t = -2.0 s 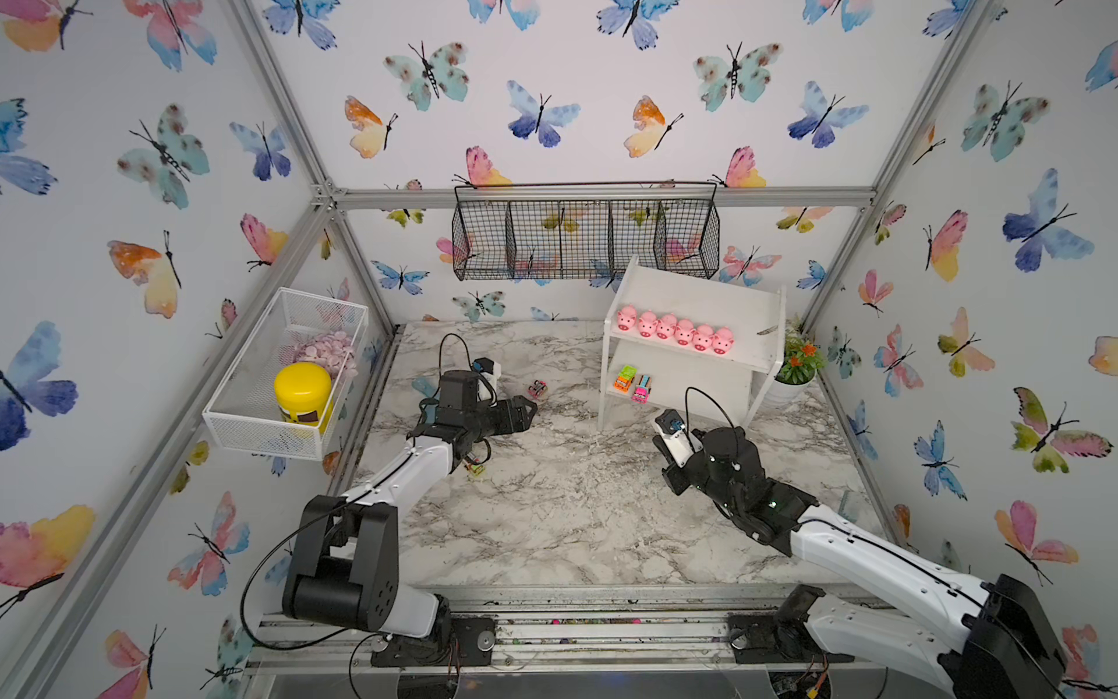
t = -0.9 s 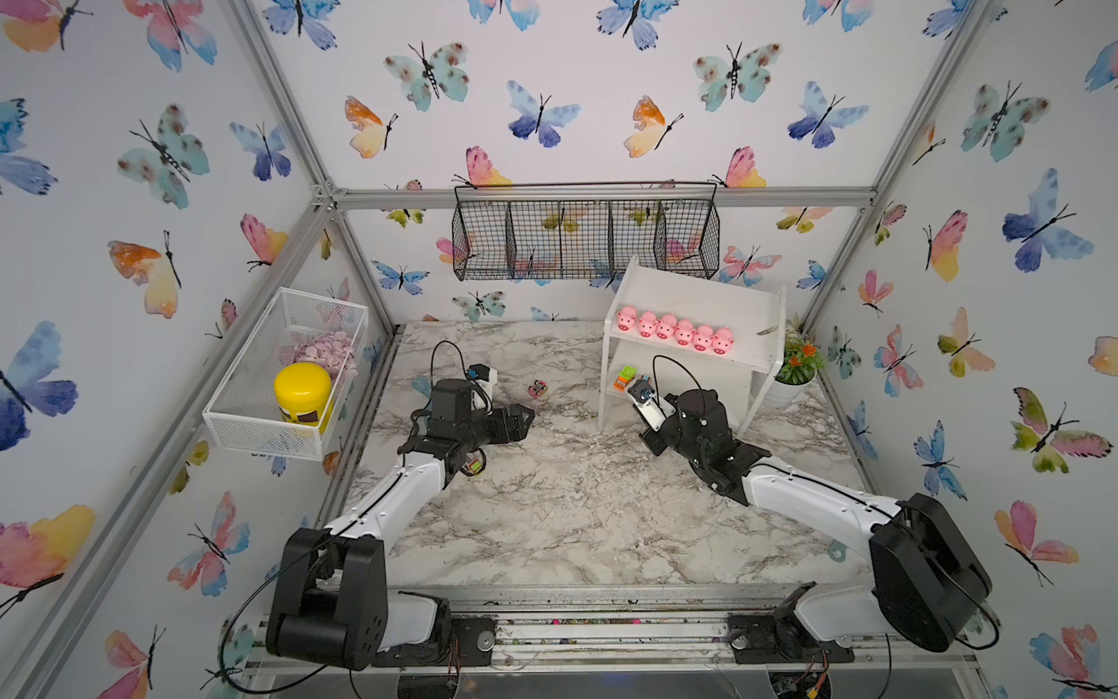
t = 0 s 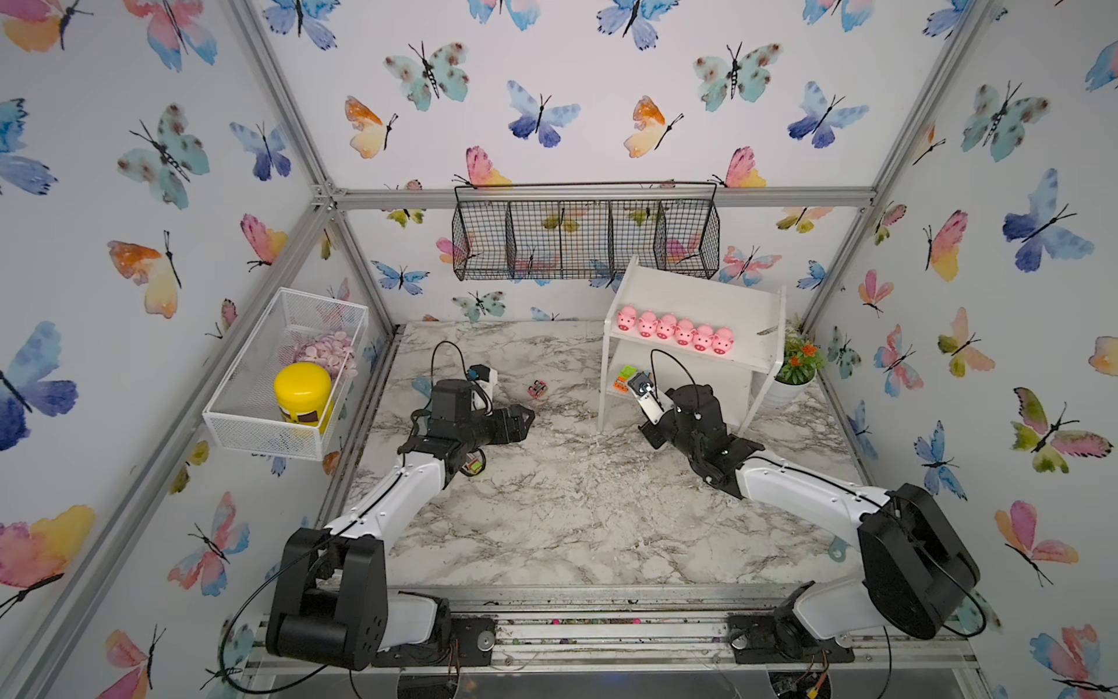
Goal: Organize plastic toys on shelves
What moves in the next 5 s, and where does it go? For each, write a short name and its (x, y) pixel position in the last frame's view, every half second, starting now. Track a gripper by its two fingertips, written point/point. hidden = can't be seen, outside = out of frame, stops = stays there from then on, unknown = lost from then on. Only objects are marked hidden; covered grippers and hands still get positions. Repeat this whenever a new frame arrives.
pink and green toy truck: (538, 388) (538, 388) hidden hidden hidden hidden (598, 476) (612, 498) (614, 498) (615, 498) (604, 488)
robot's left gripper: (503, 416)/(534, 414) (503, 413)/(535, 412) (514, 395)/(547, 402) (524, 384)/(550, 396) (534, 388)/(544, 392) (547, 407)/(557, 409) (601, 489)/(601, 501) (614, 498)/(611, 509) (616, 498)/(612, 509) (617, 496)/(613, 508) (614, 479)/(605, 505)
robot's right gripper: (641, 398)/(642, 398) (634, 416)/(643, 405) (635, 488)/(643, 469) (636, 487)/(644, 468) (637, 488)/(645, 468) (647, 478)/(656, 455) (644, 506)/(643, 453) (638, 528)/(622, 477) (620, 517)/(608, 485) (611, 509)/(603, 489) (607, 496)/(603, 477)

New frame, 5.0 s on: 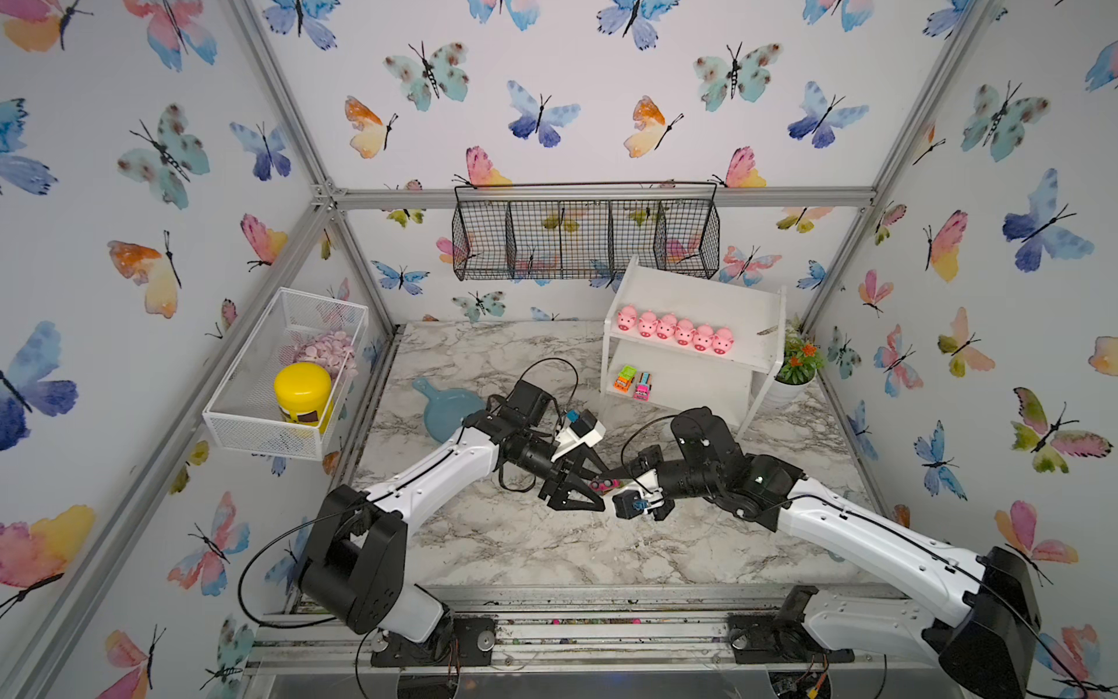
robot's left gripper: (614, 479)/(605, 505) (569, 429)/(579, 466) (580, 469)/(585, 519) (591, 469)/(597, 512) (596, 480)/(599, 506) (600, 488)/(601, 502) (601, 482)/(603, 497) (645, 432)/(654, 441) (669, 404)/(681, 408) (665, 390)/(677, 393) (658, 389)/(676, 393)
robot's right gripper: (607, 496)/(603, 477) (614, 494)/(616, 475) (616, 497)/(621, 488) (604, 499)/(607, 496) (598, 494)/(601, 492) (598, 493)/(602, 491) (625, 462)/(638, 446) (696, 377)/(724, 358) (715, 373)/(748, 353) stops

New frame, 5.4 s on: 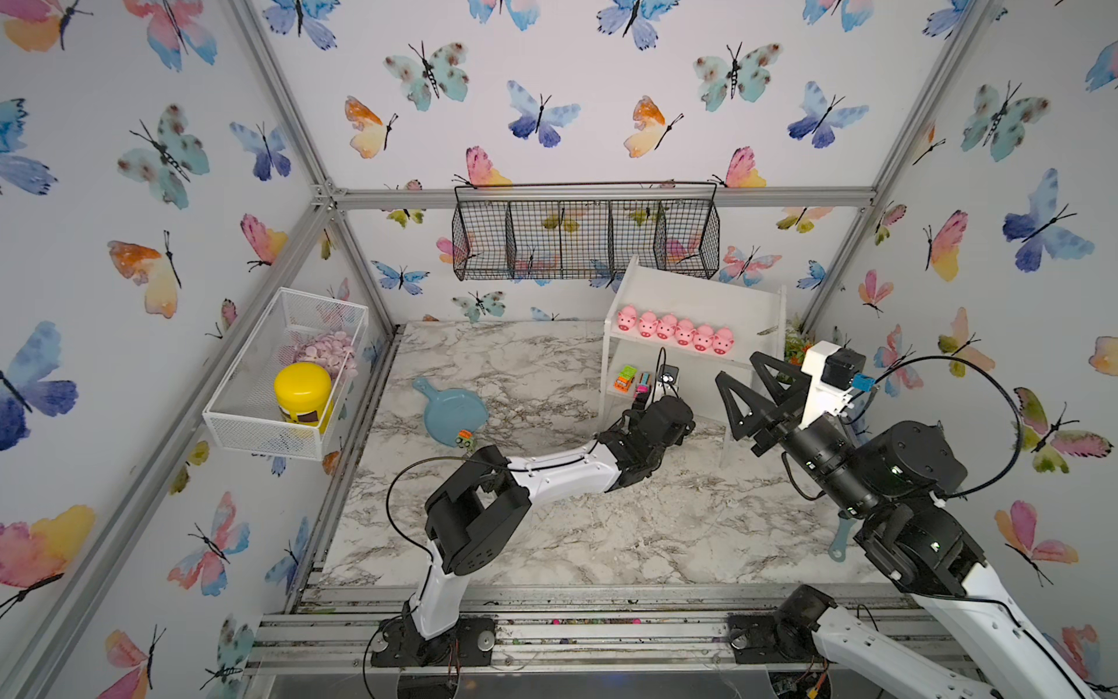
green and brown toy truck: hidden (472, 463) hidden hidden hidden hidden hidden hidden (594, 516) hidden (592, 519)
robot's left gripper: (652, 393)/(678, 399) (637, 404)/(670, 417) (498, 404)/(542, 405) (446, 465)/(480, 447) (460, 466)/(481, 452) (494, 464)/(506, 460) (604, 497)/(613, 508) (585, 487)/(613, 522) (529, 471)/(570, 491) (496, 470)/(541, 485) (491, 469)/(536, 483)
robot's right gripper: (716, 374)/(749, 355) (718, 379)/(751, 360) (645, 411)/(660, 398) (570, 476)/(587, 463) (566, 477)/(583, 464) (574, 474)/(591, 460) (633, 474)/(655, 462) (645, 484)/(669, 468) (620, 559)/(621, 507) (603, 535)/(594, 496) (599, 525)/(592, 505)

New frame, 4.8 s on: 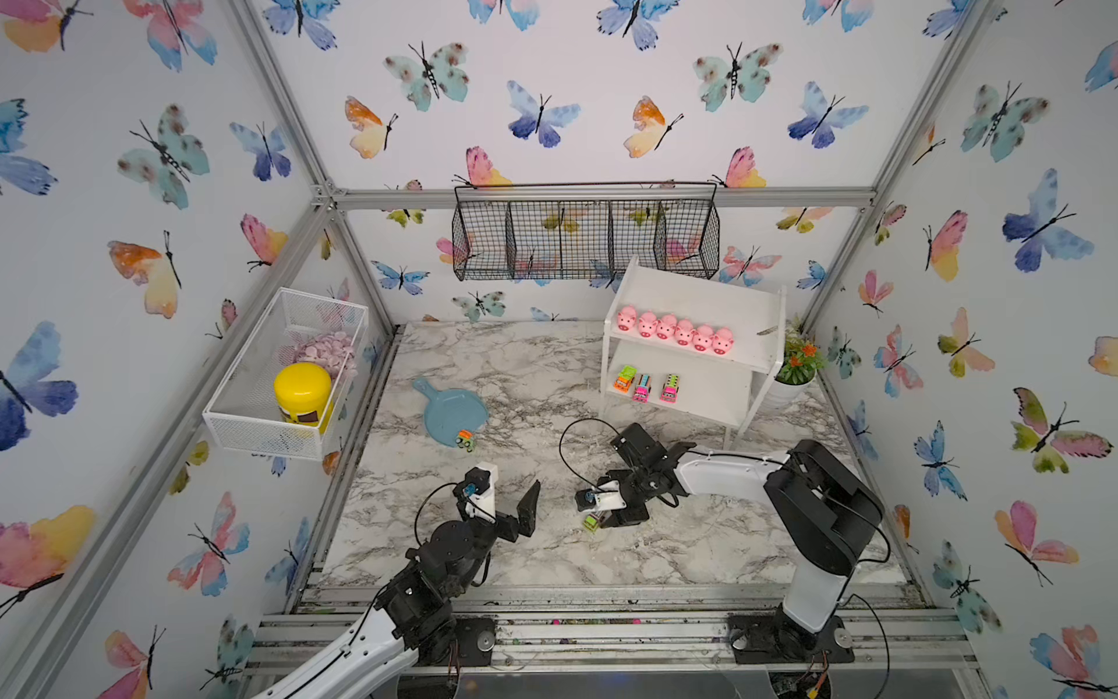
green and brown toy truck: (594, 519) (589, 520) (584, 521) (596, 515) (606, 510) (606, 510) (607, 509) (611, 504) hidden hidden hidden
robot's left gripper: (493, 470)/(538, 485) (485, 464)/(532, 478) (487, 456)/(535, 474) (558, 486)/(575, 537) (592, 501)/(598, 543) (600, 501)/(605, 531) (606, 503)/(609, 520) (606, 502)/(609, 516) (637, 465)/(644, 477) (688, 417)/(700, 425) (695, 400)/(708, 404)
robot's right gripper: (603, 527)/(595, 502) (600, 529)/(592, 510) (598, 527)/(593, 514) (619, 519)/(617, 504) (621, 516)/(620, 501) (621, 517)/(619, 502) (621, 517)/(619, 503) (625, 515)/(625, 480) (700, 397)/(727, 362) (742, 350)/(776, 336) (757, 356)/(792, 342)

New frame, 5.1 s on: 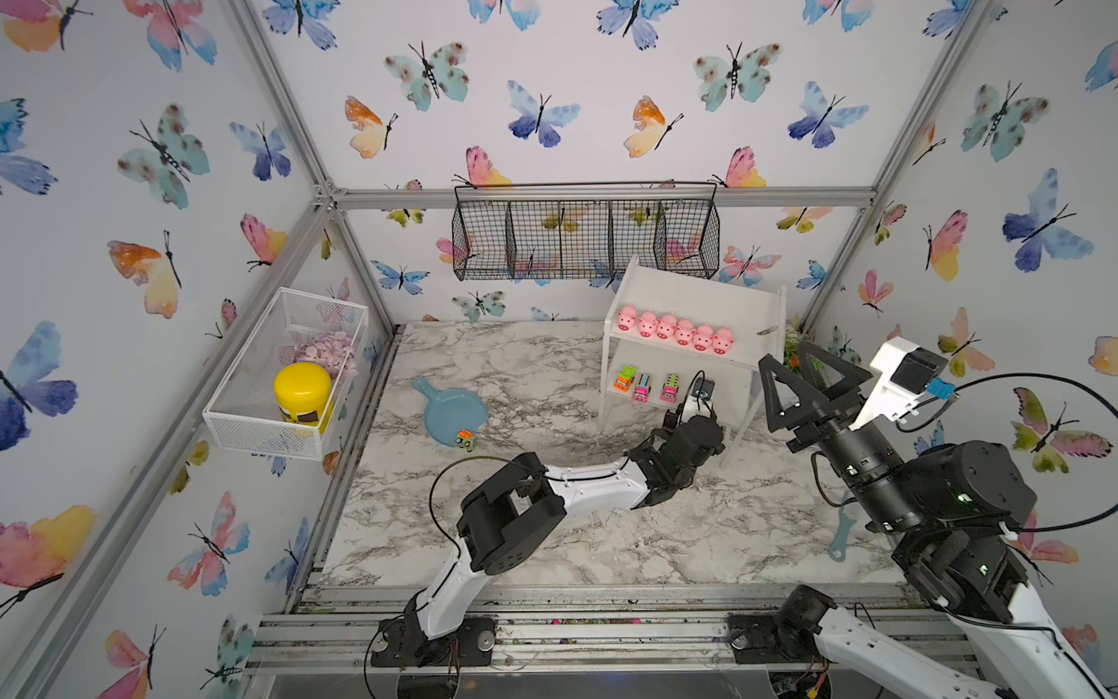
orange and green toy truck: (465, 439) (465, 439) (465, 439) (465, 439) hidden hidden hidden hidden (521, 453) (559, 481) (608, 516)
robot's left gripper: (694, 399)/(707, 403) (688, 395)/(703, 399) (683, 395)/(708, 404) (679, 407)/(716, 427) (530, 417)/(577, 427) (452, 449)/(490, 431) (453, 448)/(479, 434) (456, 446)/(473, 437) (490, 444)/(504, 438) (598, 505)/(608, 506) (571, 494)/(590, 494)
robot's right gripper: (758, 357)/(793, 343) (762, 358)/(797, 344) (756, 360)/(791, 346) (750, 364)/(786, 350) (659, 390)/(679, 369) (559, 449)/(575, 430) (559, 454)/(575, 435) (558, 455)/(575, 435) (574, 457)/(592, 437) (609, 456)/(627, 442) (615, 471)/(634, 457)

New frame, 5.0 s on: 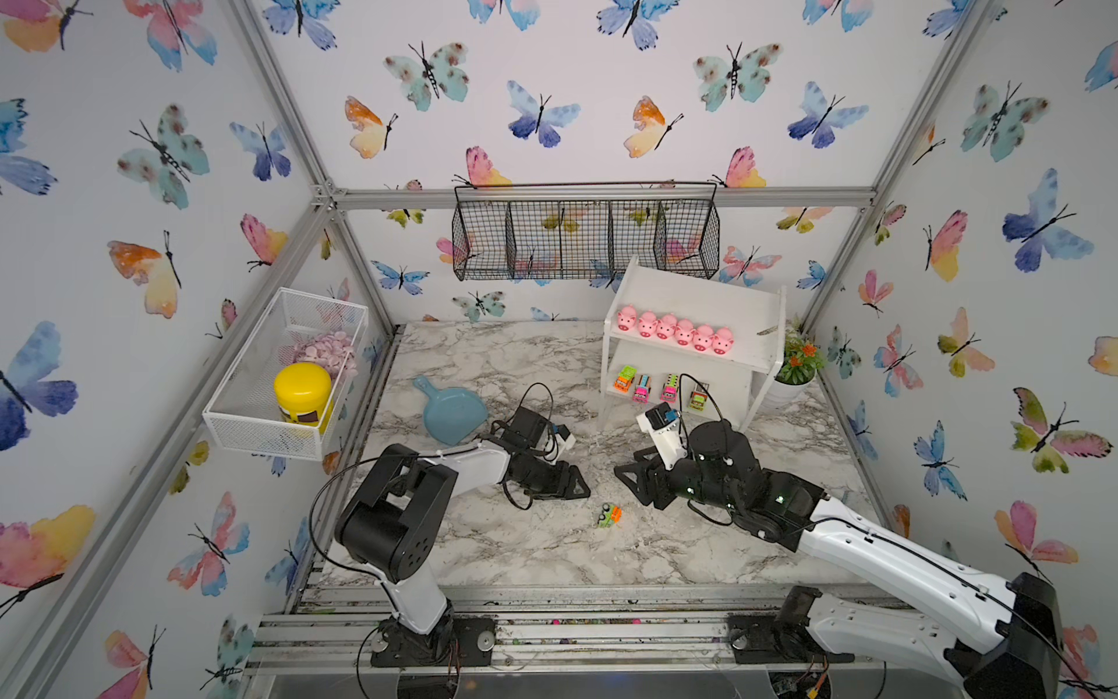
orange and green toy truck: (608, 516) (608, 516) hidden (610, 521) (611, 524) (612, 527) (611, 522) (611, 527) (611, 535) stops
robot's left gripper: (571, 494)/(590, 494) (516, 436)/(543, 439) (472, 432)/(505, 432) (465, 430)/(499, 430) (460, 429)/(495, 429) (458, 428)/(494, 429) (457, 426)/(495, 429) (527, 448)/(544, 491) (590, 526)/(577, 563) (606, 523)/(594, 554) (612, 528)/(601, 553)
robot's right gripper: (615, 471)/(634, 457) (620, 545)/(622, 504) (623, 541)/(616, 503) (612, 532)/(606, 499) (603, 537)/(593, 509) (614, 542)/(604, 515) (611, 532)/(606, 515) (616, 516)/(613, 497) (622, 548)/(615, 529) (615, 554)/(607, 537) (615, 555)/(607, 538)

